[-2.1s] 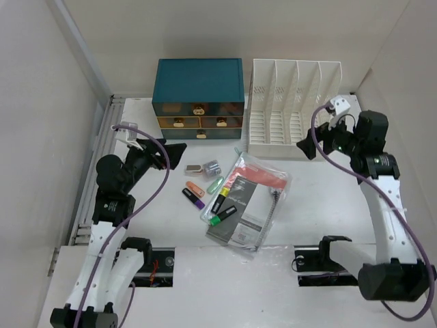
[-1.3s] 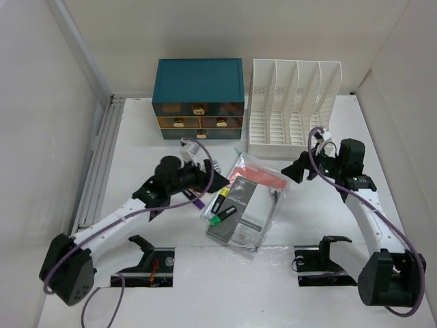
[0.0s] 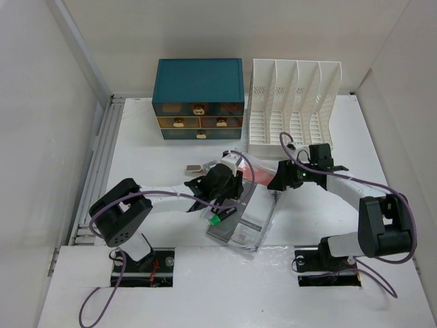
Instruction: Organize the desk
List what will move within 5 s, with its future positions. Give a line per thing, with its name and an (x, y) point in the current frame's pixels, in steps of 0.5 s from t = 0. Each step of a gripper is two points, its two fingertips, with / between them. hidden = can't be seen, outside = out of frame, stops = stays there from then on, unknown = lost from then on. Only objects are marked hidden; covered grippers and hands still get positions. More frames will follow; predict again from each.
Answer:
gray spiral booklet: (244, 214) (244, 214) (245, 214) (246, 214) (255, 198) (264, 172) (278, 133) (296, 105) (301, 95) (290, 98) (279, 100)
green-capped black highlighter: (223, 215) (223, 215) (224, 215) (225, 216) (232, 205) (230, 210) (228, 218) stops
robot's left gripper: (235, 185)/(243, 188) (238, 187)/(244, 190) (240, 187)/(245, 189) (243, 188)/(247, 189) (241, 178)/(246, 180) (234, 173)/(241, 175) (226, 176)/(235, 179) (223, 173)/(232, 176) (223, 172)/(232, 176) (220, 177)/(230, 180) (220, 178)/(230, 181)
robot's right gripper: (267, 186)/(277, 183) (264, 192)/(274, 189) (264, 198)/(271, 196) (267, 195)/(267, 195) (278, 177)/(279, 176) (282, 160)/(284, 159) (301, 113)/(302, 112) (322, 94)/(324, 93) (321, 90)/(324, 90) (295, 91)/(297, 91) (283, 92)/(285, 92)

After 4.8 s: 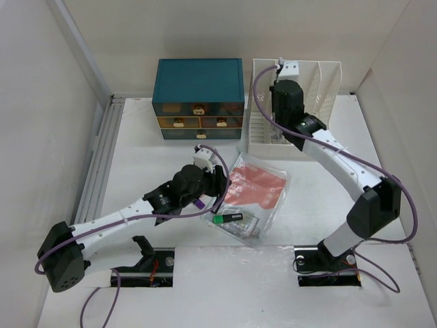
gray spiral booklet: (279, 100) (281, 100) (282, 107) (288, 106) stops
robot's left gripper: (220, 177)/(230, 180) (219, 178)/(229, 180) (221, 181)/(231, 184) (228, 192)/(235, 195) (233, 192)/(240, 195) (237, 191)/(245, 194) (239, 191)/(246, 194) (242, 189)/(249, 192) (246, 188)/(253, 191) (256, 185)/(262, 188) (258, 184)/(264, 187)
robot's right gripper: (283, 94)/(285, 94) (286, 93)/(287, 93) (277, 99)/(303, 96) (265, 162)/(277, 150) (264, 180)/(277, 176) (272, 173)/(287, 171) (274, 181)/(289, 180) (277, 182)/(292, 183) (271, 177)/(283, 179) (273, 182)/(277, 183) (275, 183)/(275, 183)

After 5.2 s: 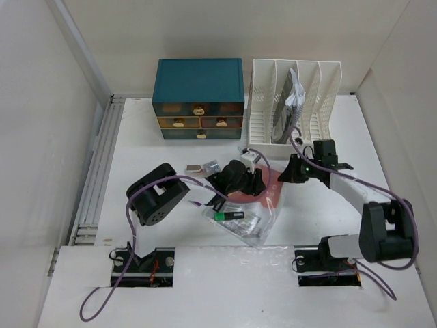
clear pouch with red document: (248, 198) (262, 185) (266, 163) (273, 136) (297, 100) (334, 59) (343, 59) (332, 70) (323, 78) (313, 86) (309, 94)
green-capped black highlighter: (229, 216) (243, 204) (238, 202) (234, 204) stops
yellow-capped black highlighter: (223, 199) (233, 193) hidden (221, 187) stops
robot's left gripper: (257, 183)/(265, 186) (251, 183)/(259, 187) (245, 183)/(253, 186) (241, 180)/(249, 184) (235, 166)/(245, 171) (219, 162)/(231, 167) stops
robot's right gripper: (278, 178)/(278, 178) (287, 165)/(287, 165) (289, 146)/(289, 146) (297, 130)/(297, 130) (326, 100)/(326, 100) (369, 68)/(369, 68) (372, 69)/(372, 69) (359, 79)/(359, 79) (336, 83)/(336, 83) (326, 87)/(326, 87) (318, 99)/(318, 99)

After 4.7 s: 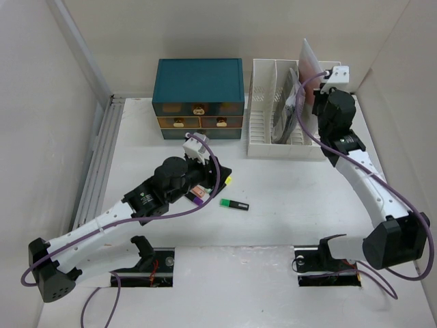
clear pouch with red document: (311, 90) (308, 98) (313, 98) (318, 99) stops
wide transparent drawer with gold handle: (198, 104) (198, 104) (198, 104) (198, 104) (198, 104) (198, 104) (198, 104) (198, 105) (198, 111) (198, 117) (198, 120)
robot's left gripper: (217, 163)/(230, 169) (217, 163)/(230, 169) (203, 150)/(228, 157) (183, 118)/(190, 117) (190, 125)/(203, 124) (192, 116)/(205, 115) (191, 111)/(205, 110) (194, 112)/(206, 111) (196, 112)/(204, 111) (196, 119)/(205, 118) (192, 132)/(214, 129)
robot's right gripper: (323, 92)/(323, 92) (306, 101)/(322, 100) (293, 96)/(320, 82) (260, 138)/(269, 127) (252, 145)/(262, 133) (250, 146)/(259, 135) (249, 145)/(259, 134) (249, 148)/(259, 137) (250, 150)/(260, 139) stops

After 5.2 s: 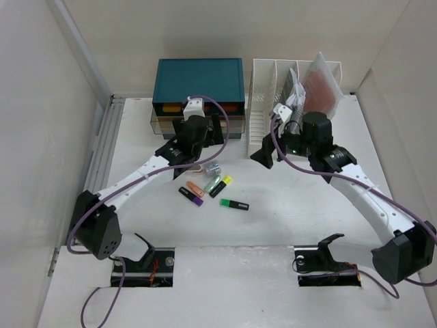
robot's left gripper: (193, 133)/(219, 130) (141, 143)/(167, 134) (138, 159)/(164, 150) (136, 159)/(162, 149) stops
robot's right gripper: (250, 156)/(261, 140) (225, 175)/(236, 155) (203, 180)/(220, 166) (204, 177)/(222, 166) (205, 171)/(223, 161) (208, 172)/(220, 166) (209, 175)/(220, 168) (206, 145)/(215, 132) (220, 107)/(234, 100) (216, 115)/(229, 110) (217, 114)/(230, 109)

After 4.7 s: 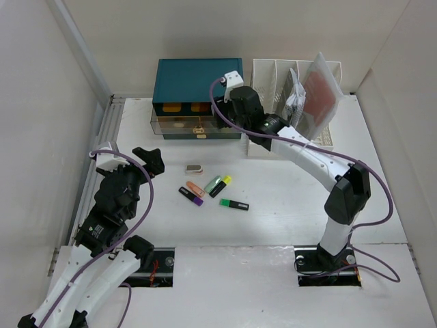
clear jar of paper clips: hidden hidden (223, 122) hidden hidden hidden hidden hidden (223, 105) stops
wide transparent drawer with gold handle: (198, 120) (198, 120) (198, 120) (198, 120) (198, 118) (198, 110) (199, 104) stops
robot's left gripper: (133, 159)/(158, 149) (133, 159)/(158, 149) (133, 159)/(158, 149) (133, 159)/(158, 149) (132, 158)/(157, 148) (131, 157)/(156, 147) (132, 157)/(157, 147) (135, 157)/(160, 148) (175, 152)/(187, 147) (174, 134)/(189, 128) (170, 138)/(180, 131)
robot's right gripper: (216, 114)/(229, 109) (215, 115)/(230, 109) (217, 114)/(227, 109) (212, 127)/(212, 127) (218, 127)/(218, 127) (220, 121)/(220, 121) (223, 113)/(223, 113) (215, 135)/(221, 123) (247, 98)/(254, 91) (261, 102)/(268, 95) (263, 106)/(269, 100)

